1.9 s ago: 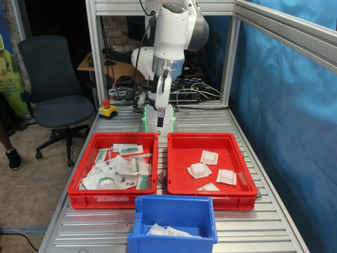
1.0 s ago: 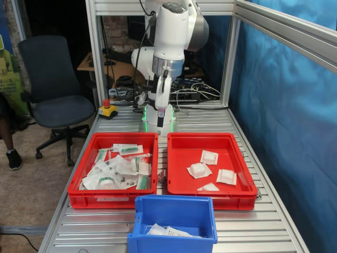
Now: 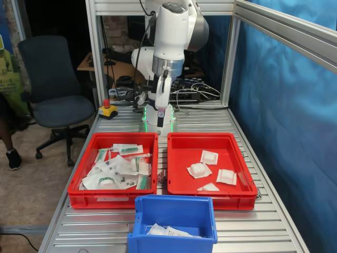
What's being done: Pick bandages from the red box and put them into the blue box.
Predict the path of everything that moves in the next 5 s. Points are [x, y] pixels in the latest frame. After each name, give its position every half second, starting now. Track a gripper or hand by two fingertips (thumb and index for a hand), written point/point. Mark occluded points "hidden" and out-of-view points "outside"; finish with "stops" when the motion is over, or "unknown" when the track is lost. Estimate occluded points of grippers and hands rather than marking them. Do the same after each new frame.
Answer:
hand on the right: outside outside outside outside outside outside outside outside [4, 21]/[7, 24] [13, 19]/[17, 22] [25, 16]/[29, 19]
gripper: [162, 112]/[159, 123] [162, 112]/[159, 123] [162, 112]/[159, 123] [163, 115]/[161, 127] [172, 123]/[173, 135] [183, 142]/[186, 155] [186, 150]/[191, 164] [191, 159]/[196, 174] [197, 163]/[203, 178] [204, 162]/[212, 177] [211, 163]/[221, 177]

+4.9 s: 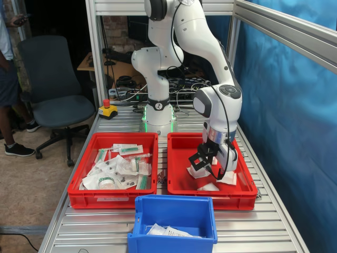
white wrapped bandage: [226, 177] [226, 177] [226, 177] [226, 177] [226, 177] [226, 177] [225, 177] [225, 177] [215, 181] [202, 173] [199, 155]
hand on the right: [23, 16]/[27, 20] [33, 14]/[37, 17] [39, 13]/[43, 15] outside outside outside outside outside outside outside outside
gripper: [210, 162]/[219, 176] [212, 165]/[222, 179] [216, 167]/[227, 181] [221, 166]/[232, 179] [221, 167]/[233, 180] [221, 167]/[232, 181] [221, 169]/[230, 180] [223, 172]/[228, 178] [217, 177]/[219, 180] [199, 171]/[200, 174] [198, 151]/[199, 153]

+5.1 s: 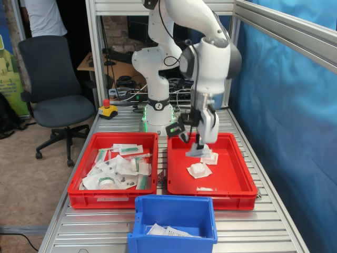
white wrapped bandage: [199, 151] [189, 141] [180, 155] [159, 181] [145, 186] [144, 184] [143, 184] [151, 216] [156, 237] stops
gripper: [198, 148]/[199, 150] [187, 135]/[188, 137] [178, 151]/[178, 153] [158, 176]/[157, 179] [146, 179]/[145, 182] [145, 178]/[143, 181] [143, 178]/[142, 180] [143, 175]/[140, 182] [143, 173]/[138, 185] [145, 172]/[138, 186] [160, 170]/[158, 184]

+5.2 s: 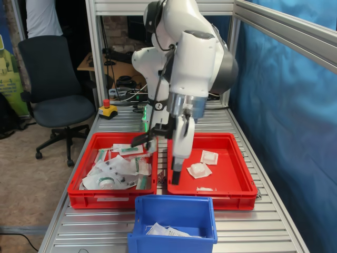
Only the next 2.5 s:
gripper: [174, 165]/[174, 179] [201, 136]/[206, 145] [198, 119]/[203, 128] [171, 116]/[170, 126] [152, 120]/[148, 130] [152, 117]/[148, 128]

